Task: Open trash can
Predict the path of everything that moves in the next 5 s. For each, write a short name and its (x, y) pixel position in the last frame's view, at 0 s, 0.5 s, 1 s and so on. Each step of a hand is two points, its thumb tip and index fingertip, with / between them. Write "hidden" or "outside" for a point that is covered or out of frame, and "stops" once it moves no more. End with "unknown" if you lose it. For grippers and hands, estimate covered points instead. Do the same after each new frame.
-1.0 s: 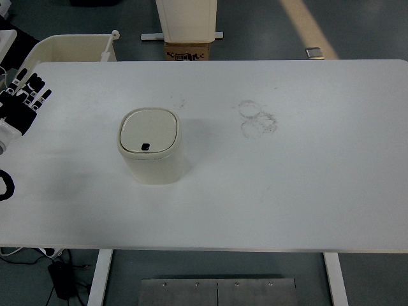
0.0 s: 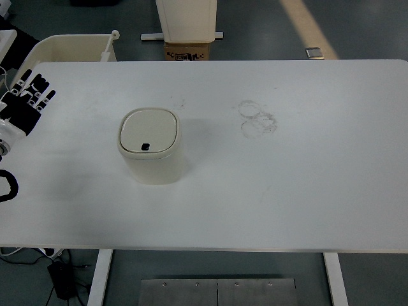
black and white robot hand: (43, 80)/(30, 71) (45, 79)/(32, 70) (50, 73)/(37, 64) (54, 54)/(42, 45) (78, 48)/(69, 30) (130, 66)/(129, 28) (156, 115)/(173, 70) (150, 149)/(179, 102) (138, 162)/(169, 117) (135, 171)/(166, 127) (135, 175)/(165, 133)

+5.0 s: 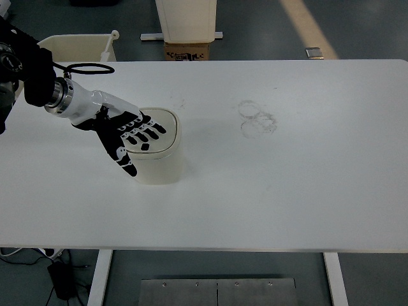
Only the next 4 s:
cream trash can lid: (149, 131) (149, 131) (149, 131) (146, 112) (147, 97) stops
black and white robot hand: (135, 175)/(165, 133) (135, 177)/(164, 134) (134, 177)/(163, 135) (141, 147)/(170, 101) (139, 86)/(160, 36) (124, 17)/(138, 3) outside outside outside

